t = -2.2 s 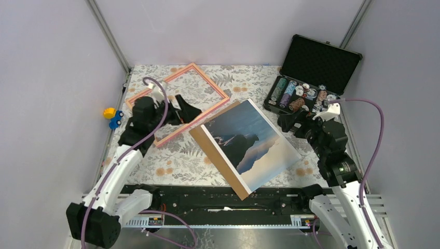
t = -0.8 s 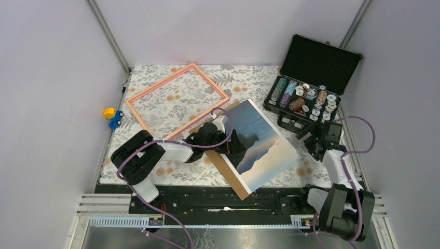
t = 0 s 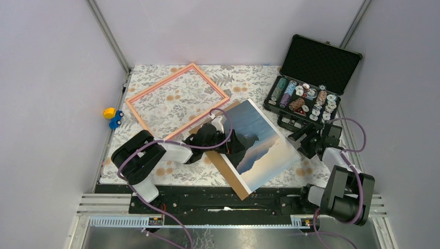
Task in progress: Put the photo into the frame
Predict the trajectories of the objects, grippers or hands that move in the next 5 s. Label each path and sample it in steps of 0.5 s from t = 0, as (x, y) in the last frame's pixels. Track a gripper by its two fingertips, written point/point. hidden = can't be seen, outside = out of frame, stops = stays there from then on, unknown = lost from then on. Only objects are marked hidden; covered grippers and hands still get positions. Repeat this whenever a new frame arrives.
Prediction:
robot's left gripper: (231, 146)/(244, 147) (231, 146)/(244, 147) (231, 146)/(244, 147) (231, 146)/(245, 147) (232, 146)/(245, 147) (230, 145)/(243, 146) (225, 154)/(239, 152) stops
robot's right gripper: (289, 136)/(298, 148) (291, 139)/(301, 152) (291, 138)/(300, 150) (290, 140)/(299, 153) (291, 143)/(301, 157) (286, 143)/(298, 157) (290, 142)/(302, 156) (289, 148)/(299, 161) (289, 147)/(299, 160) (288, 142)/(296, 153) (287, 144)/(290, 148)

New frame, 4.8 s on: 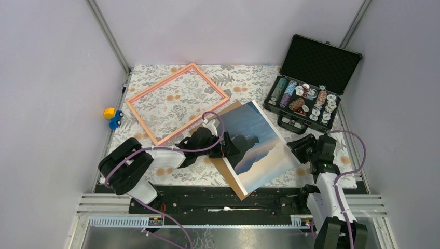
clear glazing sheet: (252, 144) (252, 144) (252, 143) (250, 136) (247, 126) (246, 122) (244, 122) stops
robot's left gripper: (226, 153)/(240, 151) (227, 147)/(240, 146) (224, 133)/(237, 133) (217, 117)/(233, 117) (225, 91)/(238, 92) (236, 65)/(245, 76) (186, 96)/(199, 91) (192, 115)/(198, 109) (201, 115)/(204, 108) (207, 117)/(209, 112) (202, 116)/(201, 111)
robot's right gripper: (287, 143)/(291, 149) (287, 140)/(288, 142) (289, 133)/(289, 133) (292, 119)/(292, 119) (286, 93)/(286, 93) (274, 87)/(274, 87) (274, 81)/(274, 81) (272, 80)/(272, 80) (272, 80)/(272, 80) (272, 81)/(272, 81) (281, 83)/(281, 83)

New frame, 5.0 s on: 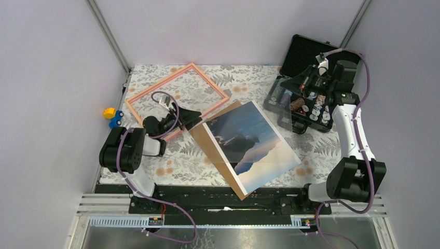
clear glazing sheet: (242, 123) (242, 122) (240, 120) (218, 107) (195, 102) (181, 103) (179, 104) stops
robot's left gripper: (202, 117)/(201, 112) (202, 120)/(200, 116) (198, 117)/(198, 117) (177, 98)/(177, 98) (164, 98)/(164, 98) (152, 99)/(152, 99) (148, 103)/(148, 103) stops
robot's right gripper: (281, 84)/(281, 84) (282, 85)/(282, 85) (281, 86)/(281, 86) (278, 79)/(285, 90) (273, 78)/(282, 87) (256, 83)/(266, 89) stops

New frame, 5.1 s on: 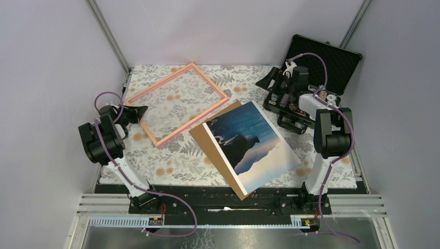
robot's left gripper: (146, 106)/(146, 106) (146, 106)/(146, 106) (145, 104)/(145, 104) (144, 103)/(144, 103) (143, 100)/(143, 100) (143, 98)/(143, 98) (142, 97)/(142, 97) (143, 105)/(144, 99) (137, 105)/(145, 90) (119, 100)/(131, 84) (135, 95)/(151, 83)

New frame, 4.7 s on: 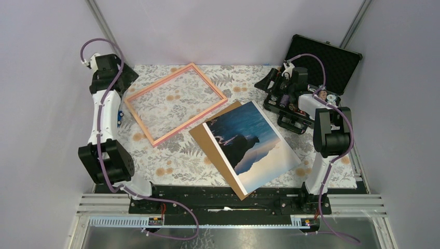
robot's left gripper: (120, 92)/(134, 77) (133, 111)/(147, 98) (134, 119)/(146, 106) (136, 119)/(147, 106) (138, 115)/(148, 102) (137, 112)/(146, 99) (153, 111)/(159, 98) (140, 116)/(151, 103) (138, 118)/(149, 105) (137, 112)/(147, 99) (146, 112)/(155, 98)

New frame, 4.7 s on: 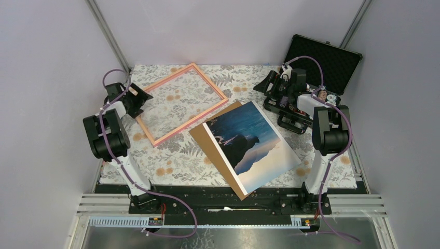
robot's left gripper: (143, 110)/(152, 97) (143, 108)/(154, 95) (146, 109)/(159, 97) (155, 109)/(169, 98) (188, 104)/(201, 101) (207, 99)/(219, 103) (204, 101)/(216, 101) (186, 112)/(198, 104) (190, 116)/(204, 111) (202, 108)/(219, 114) (203, 106)/(216, 116)
robot's right gripper: (254, 88)/(264, 93) (249, 87)/(260, 93) (219, 97)/(232, 100) (223, 98)/(227, 99) (226, 101)/(230, 102) (230, 94)/(230, 94) (225, 90)/(234, 93) (218, 98)/(223, 97) (219, 98)/(222, 97) (223, 95)/(226, 94) (223, 97)/(226, 97)

